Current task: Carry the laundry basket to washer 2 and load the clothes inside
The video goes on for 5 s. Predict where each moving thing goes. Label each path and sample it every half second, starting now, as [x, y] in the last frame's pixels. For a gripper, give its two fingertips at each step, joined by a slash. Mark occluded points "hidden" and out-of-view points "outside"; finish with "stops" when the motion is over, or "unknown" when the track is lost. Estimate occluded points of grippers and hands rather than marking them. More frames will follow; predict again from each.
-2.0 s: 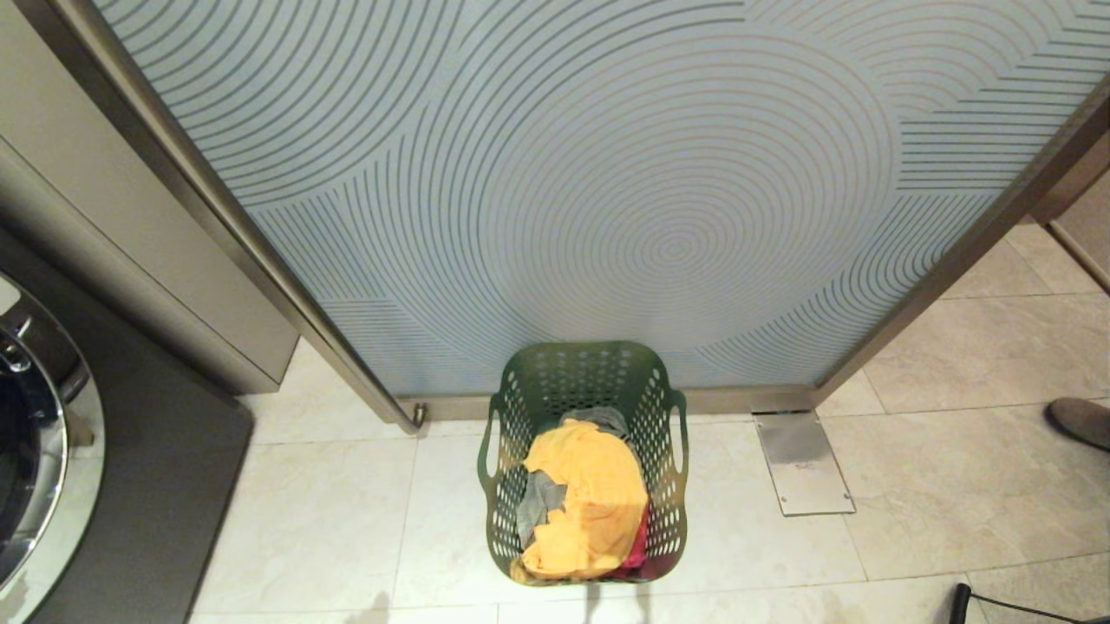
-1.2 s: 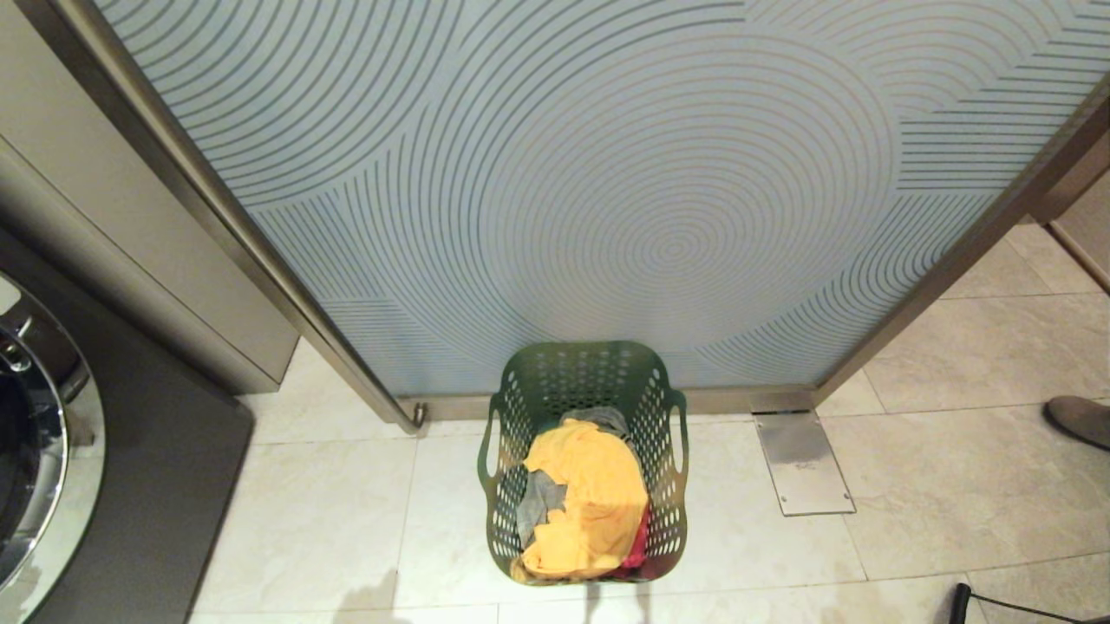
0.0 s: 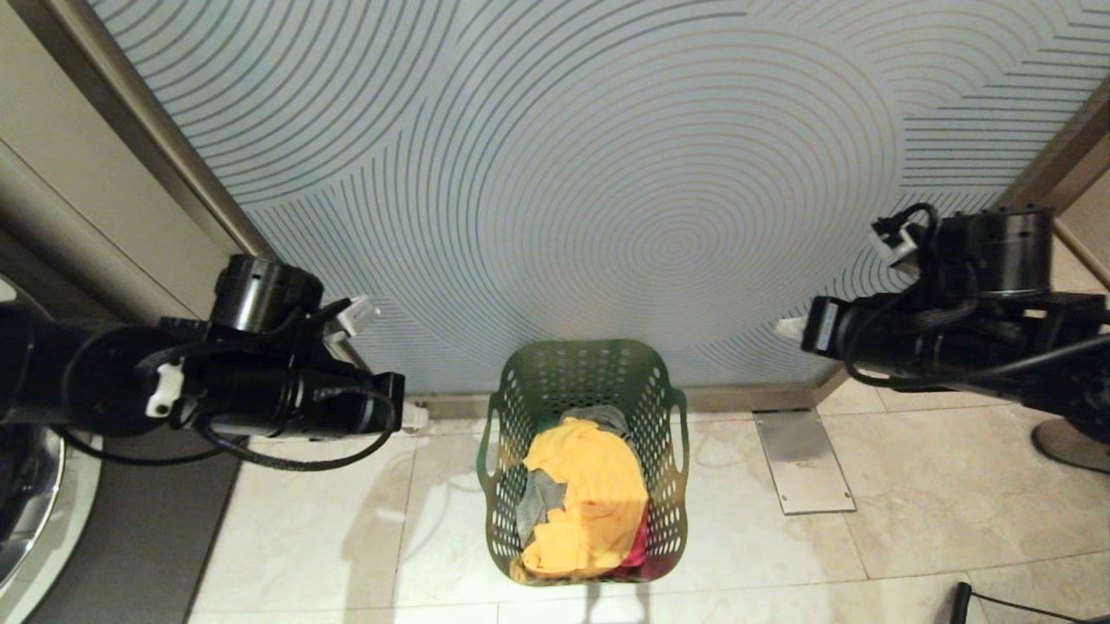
robot's left gripper: [422, 420]/[424, 419] [447, 417]/[450, 417] [445, 425]/[485, 426] [444, 425]/[502, 426] [447, 429]/[505, 430] [445, 421]/[503, 422] [446, 423]/[503, 425] [450, 429]/[507, 431] [454, 442]/[510, 445] [466, 456]/[521, 460] [482, 458]/[536, 461]
robot's right gripper: [785, 321]/[788, 322] [677, 385]/[679, 386] [666, 415]/[706, 429] [678, 427]/[737, 448] [686, 424]/[749, 445] [673, 403]/[733, 421] [659, 402]/[718, 419] [650, 404]/[708, 420] [637, 399]/[692, 415] [609, 401]/[666, 418] [604, 413]/[659, 429]

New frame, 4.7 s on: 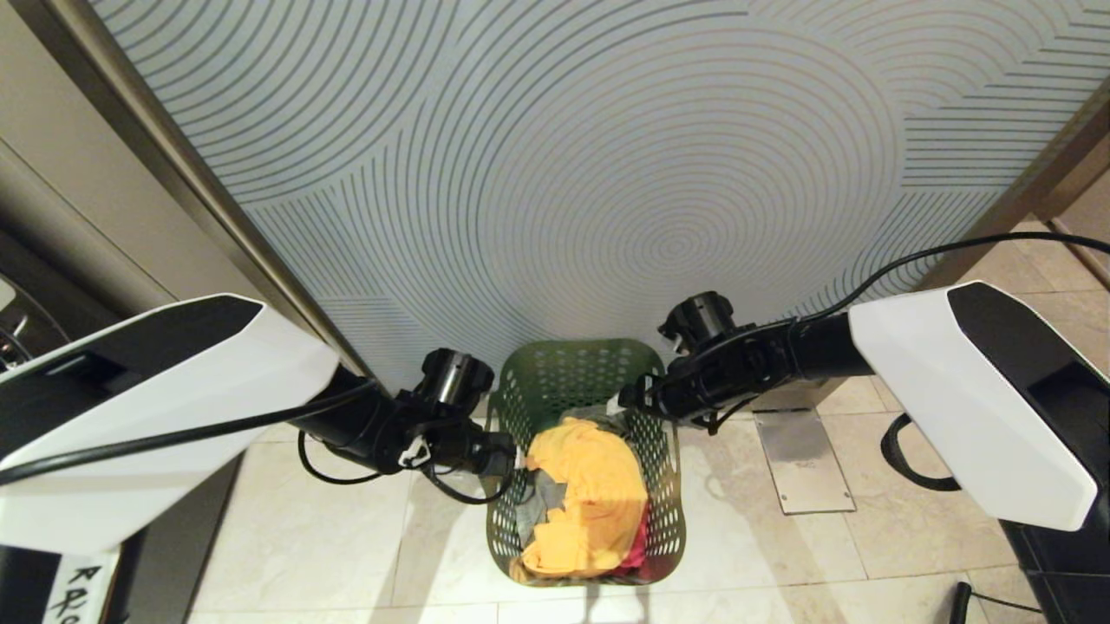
green laundry basket: [585, 465] [585, 466] [586, 467] [587, 470] [590, 473] [591, 477] [591, 480] [597, 484] [605, 489] stops
robot's left gripper: [470, 458]/[525, 462] [488, 459]/[542, 460] [506, 463]/[558, 456] [521, 466]/[571, 457] [524, 473]/[576, 464] [525, 477]/[577, 469] [529, 477]/[583, 470] [556, 476]/[560, 475] [567, 482]/[572, 481] [582, 479]/[587, 478] [584, 471]/[589, 470]
robot's right gripper: [607, 404]/[664, 421] [604, 417]/[659, 433] [604, 422]/[659, 438] [600, 423]/[653, 437] [600, 423]/[653, 437] [613, 426]/[646, 435] [627, 428]/[636, 430] [627, 427]/[636, 429] [627, 426]/[636, 428] [624, 419]/[629, 420] [615, 411]/[620, 413]

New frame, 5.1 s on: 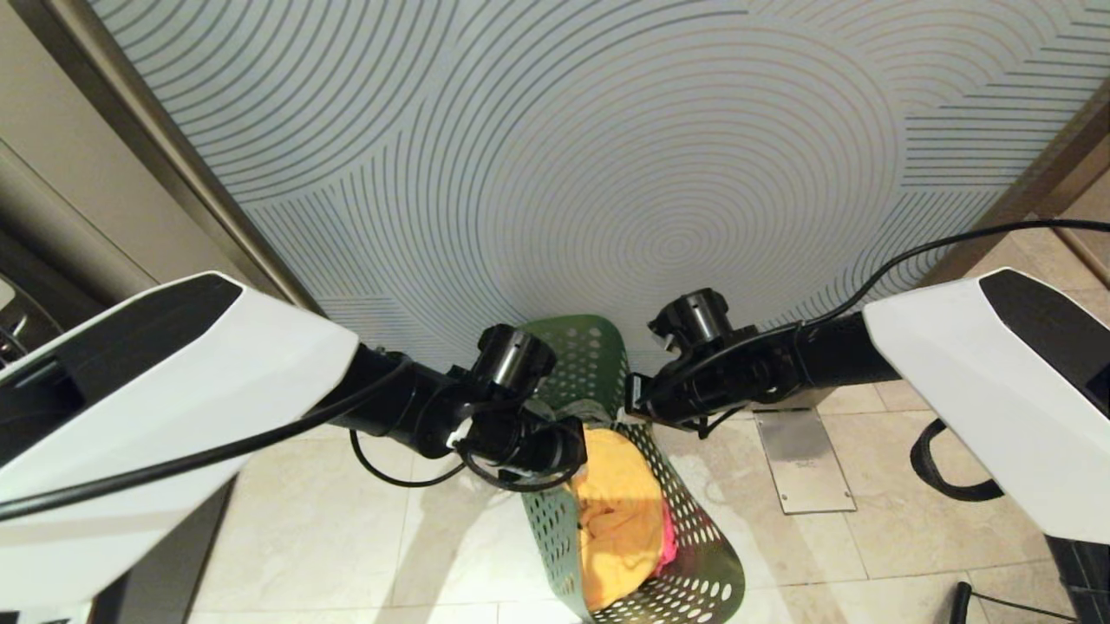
green laundry basket: [612, 487] [615, 494] [617, 496] [619, 501] [624, 504] [626, 508] [628, 522] [631, 527] [634, 531] stops
robot's left gripper: [586, 470]/[591, 468] [585, 483]/[590, 482] [587, 487]/[593, 486] [603, 489]/[609, 487] [606, 487]/[612, 486] stops
robot's right gripper: [614, 412]/[620, 414] [616, 419]/[622, 420] [615, 418]/[621, 419] [617, 415]/[623, 417] [611, 410]/[617, 412] [608, 410]/[615, 411] [617, 418]/[623, 419] [619, 428]/[625, 429] [617, 441]/[624, 441] stops

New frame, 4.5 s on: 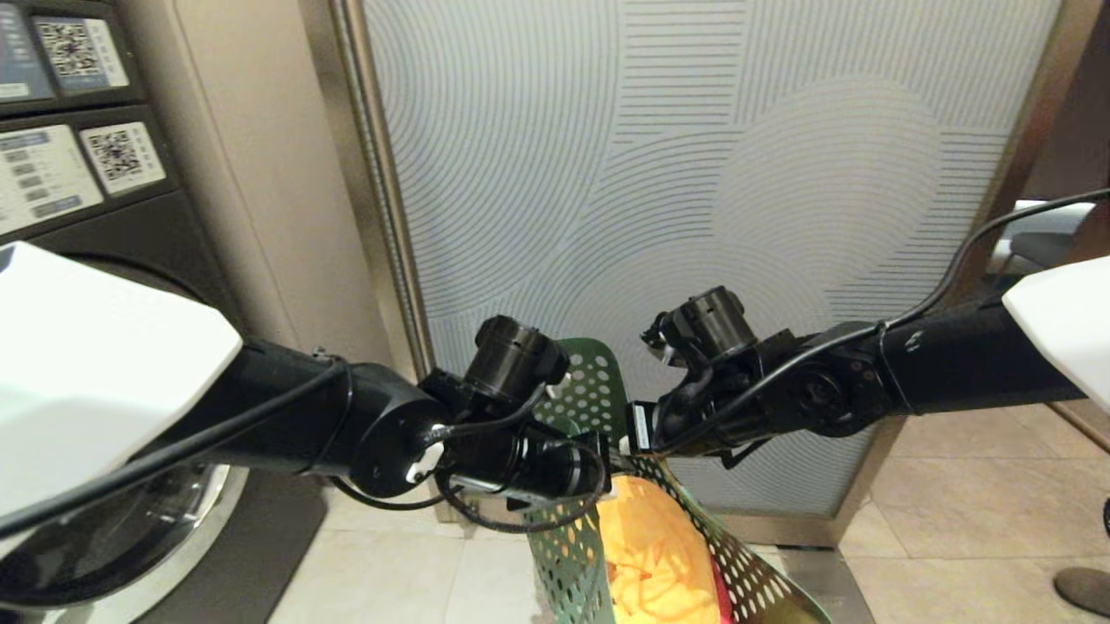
green laundry basket: [638, 536] [635, 537] [632, 538] [628, 539] [625, 539] [621, 540] [620, 542] [622, 549] [625, 551] [651, 542] [687, 534]
robot's left gripper: [613, 490]/[619, 489] [614, 489]/[620, 487] [613, 491]/[619, 489] [612, 491]/[619, 490] [610, 495]/[617, 494] [610, 495]/[617, 494] [611, 496]/[617, 495] [611, 498]/[617, 497] [611, 499]/[617, 498] [638, 474]/[644, 472] [678, 456]/[684, 455]
robot's right gripper: [618, 442]/[624, 443] [619, 444]/[625, 444] [619, 446]/[625, 446] [618, 445]/[625, 445] [616, 447]/[623, 447] [615, 449]/[622, 449] [617, 450]/[623, 450] [617, 452]/[624, 452] [620, 454]/[627, 454] [647, 441]/[653, 441] [693, 429]/[700, 430]

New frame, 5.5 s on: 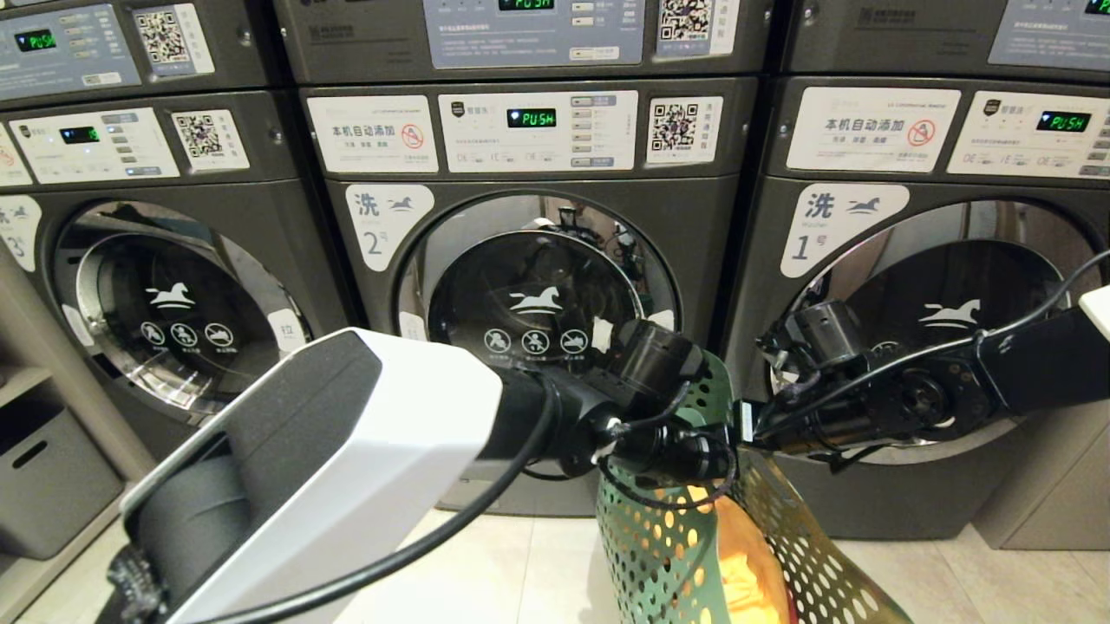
green laundry basket: [727, 541] [760, 537] [761, 529] [745, 511] [742, 504] [741, 499] [741, 495] [734, 498] [722, 504] [707, 513] [703, 517]
robot's left gripper: [733, 474]/[739, 474] [758, 493]/[765, 493] [757, 507]/[763, 507] [747, 511]/[753, 511] [750, 510]/[756, 510] [756, 510]/[762, 510] [756, 510]/[762, 510] [743, 517]/[772, 518] [705, 538]/[769, 542] [638, 531]/[707, 547] [595, 511]/[658, 534]
robot's right gripper: [728, 436]/[735, 437] [755, 437]/[762, 438] [759, 446]/[766, 448] [748, 433]/[754, 434] [748, 438]/[754, 440] [751, 444]/[757, 446] [751, 445]/[758, 447] [754, 452]/[760, 454] [757, 459]/[763, 461] stops

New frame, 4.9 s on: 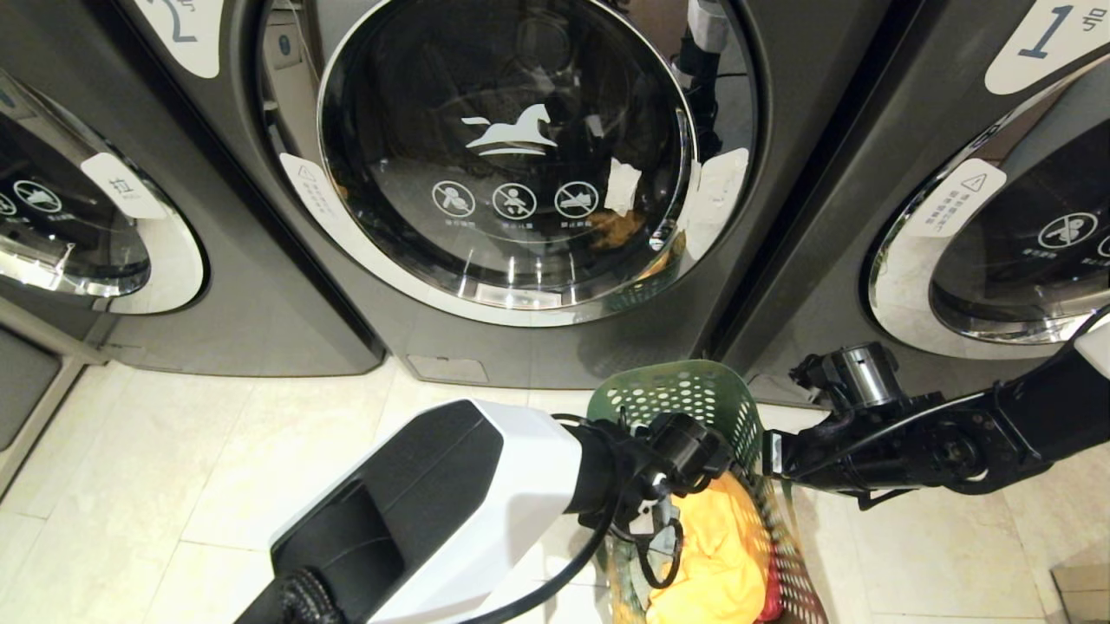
green laundry basket: [702, 517] [704, 518] [716, 518] [739, 519] [780, 522] [806, 520] [831, 519] [851, 520] [857, 523] stops
robot's left gripper: [602, 515]/[666, 537] [574, 491]/[634, 514] [572, 458]/[637, 479] [541, 412]/[613, 425] [532, 403]/[607, 410] [519, 397]/[595, 402] [508, 400]/[585, 402] [506, 401]/[584, 401] [502, 411]/[580, 411] [499, 417]/[577, 417] [483, 410]/[539, 409]
robot's right gripper: [759, 463]/[765, 464] [763, 467]/[768, 469] [770, 470]/[776, 472] [817, 469]/[822, 470] [872, 468]/[878, 468] [919, 470]/[925, 470] [937, 461]/[943, 461] [938, 473]/[945, 473] [951, 490]/[957, 490] [942, 493]/[983, 494] [946, 444]/[992, 442]

